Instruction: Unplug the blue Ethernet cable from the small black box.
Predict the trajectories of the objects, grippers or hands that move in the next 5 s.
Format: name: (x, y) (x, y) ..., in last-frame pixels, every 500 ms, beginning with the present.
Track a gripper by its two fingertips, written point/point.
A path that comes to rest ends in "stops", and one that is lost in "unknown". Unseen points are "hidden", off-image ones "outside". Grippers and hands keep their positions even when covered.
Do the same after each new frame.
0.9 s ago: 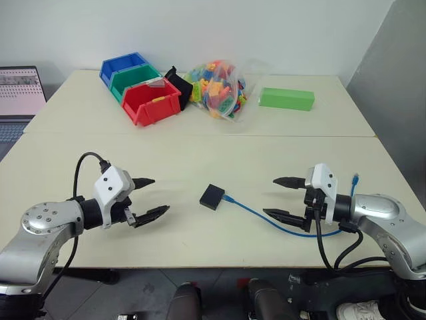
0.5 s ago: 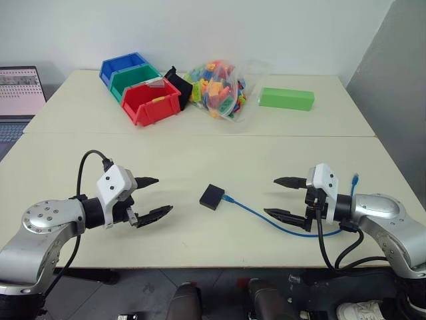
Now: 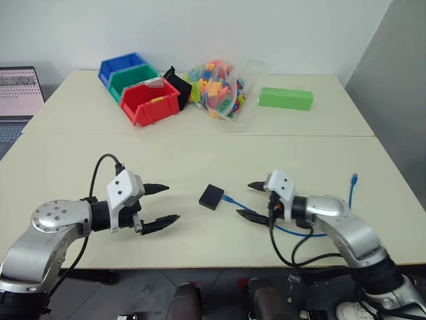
small black box: (212, 197) (211, 197) (207, 197) (200, 197) (198, 195) (198, 193) (198, 203) (200, 204) (201, 203) (201, 204) (194, 198)
blue Ethernet cable: (302, 217) (301, 217) (297, 210) (292, 201) (291, 199) (291, 198) (294, 204) (295, 205) (295, 205) (296, 206) (302, 206)
left gripper: (170, 188)/(180, 216) (176, 193)/(186, 222) (184, 191)/(192, 215) (190, 185)/(198, 203) (195, 187)/(199, 196) (199, 192)/(201, 198) (200, 202)/(200, 210) (201, 203)/(202, 211) (202, 202)/(202, 210) (202, 202)/(203, 211) (194, 197)/(195, 204)
right gripper: (248, 185)/(236, 211) (233, 192)/(228, 203) (223, 189)/(222, 195) (216, 183)/(217, 191) (214, 181)/(216, 188) (216, 178)/(217, 187) (222, 187)/(222, 207) (218, 191)/(216, 205) (216, 191)/(214, 201) (218, 194)/(216, 201) (233, 187)/(231, 191)

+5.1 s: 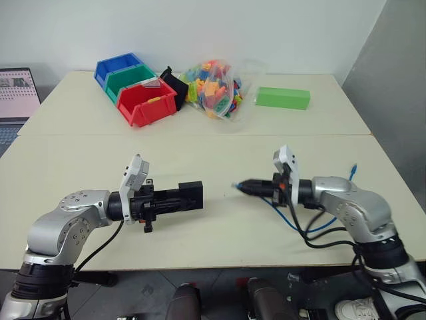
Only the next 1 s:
small black box: (191, 196) (186, 179) (152, 139)
blue Ethernet cable: (304, 205) (319, 195) (321, 196)
left gripper: (191, 195)/(192, 202) (187, 178)/(189, 183) (150, 137)/(156, 141)
right gripper: (238, 184)/(236, 187) (280, 151)/(276, 155) (244, 139)/(230, 161)

